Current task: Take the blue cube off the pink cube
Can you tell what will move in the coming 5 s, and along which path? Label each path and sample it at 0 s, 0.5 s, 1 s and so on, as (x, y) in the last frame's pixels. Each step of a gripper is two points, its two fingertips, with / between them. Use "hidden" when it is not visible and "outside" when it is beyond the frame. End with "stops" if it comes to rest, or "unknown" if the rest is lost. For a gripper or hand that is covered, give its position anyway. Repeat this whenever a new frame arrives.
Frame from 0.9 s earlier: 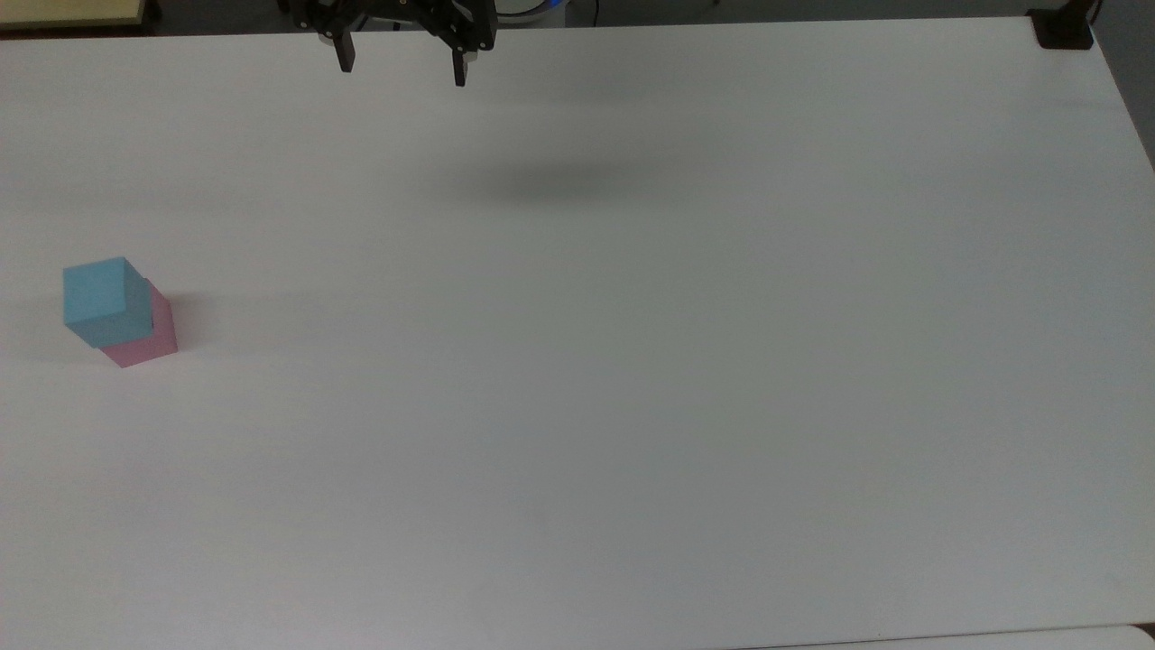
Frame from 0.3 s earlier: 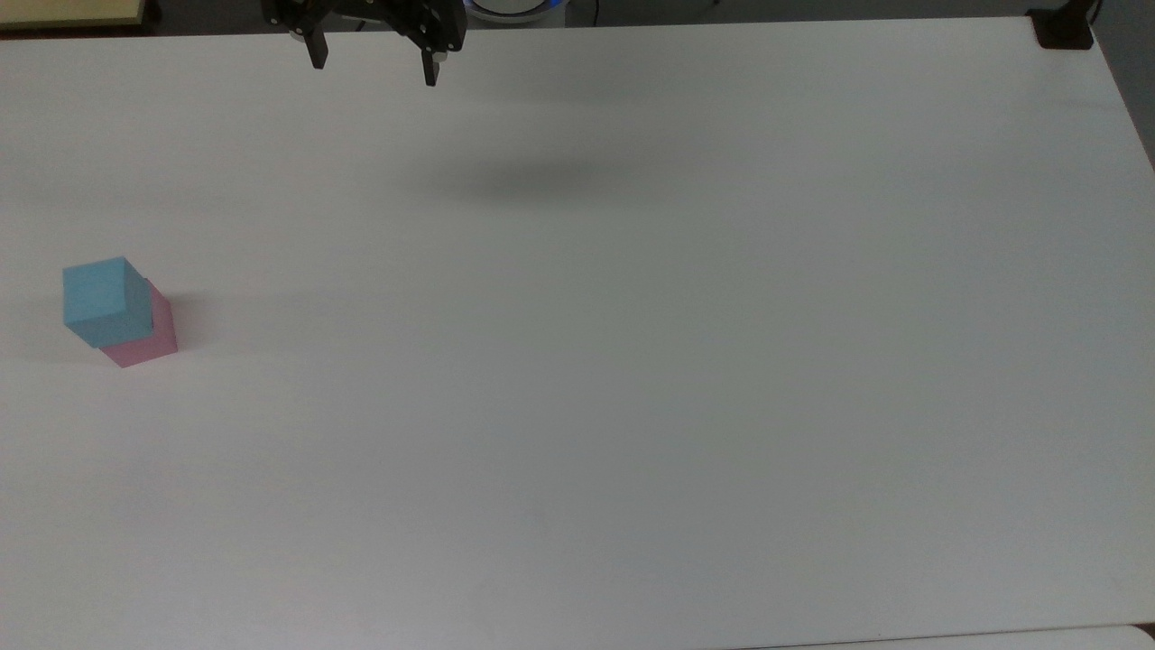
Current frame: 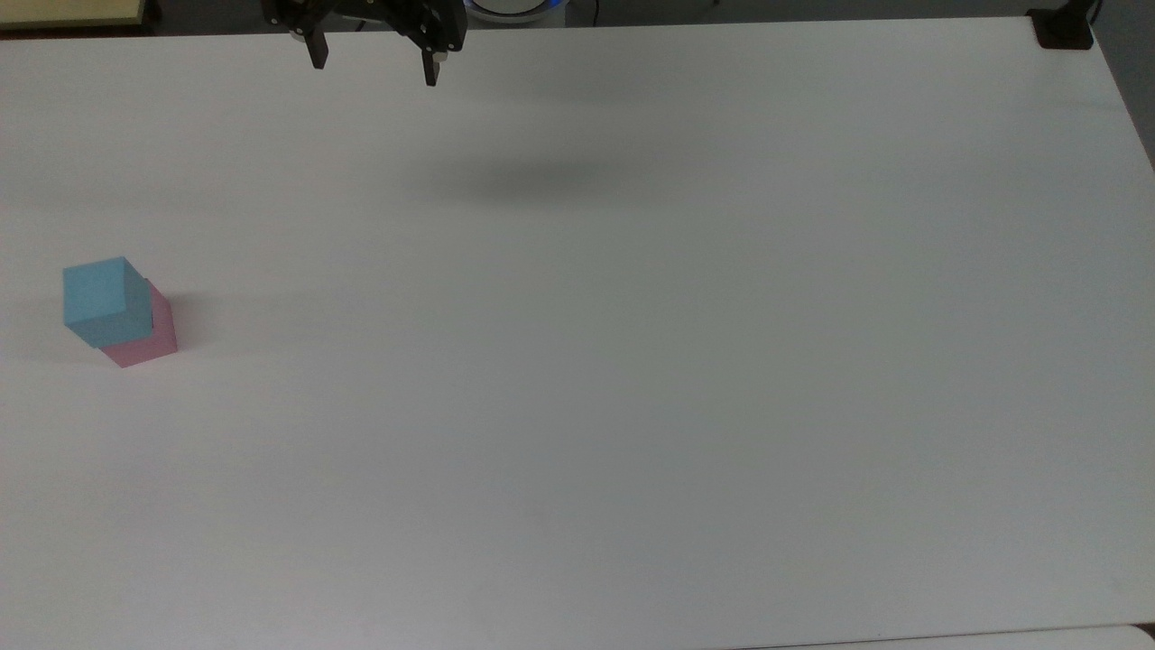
blue cube: (108, 302) (108, 302) (108, 302) (108, 302) (108, 302) (106, 305) (124, 316) (362, 357) (613, 351) (693, 335) (734, 325)
gripper: (326, 65)/(428, 81) (309, 70)/(413, 80) (140, 143)/(243, 146) (51, 240)/(149, 246) (45, 268)/(141, 276) (55, 284)/(138, 293) (93, 304)/(150, 309) (329, 351)/(382, 352) (584, 345)/(633, 343) (708, 316)/(755, 311) (699, 311)/(774, 303)

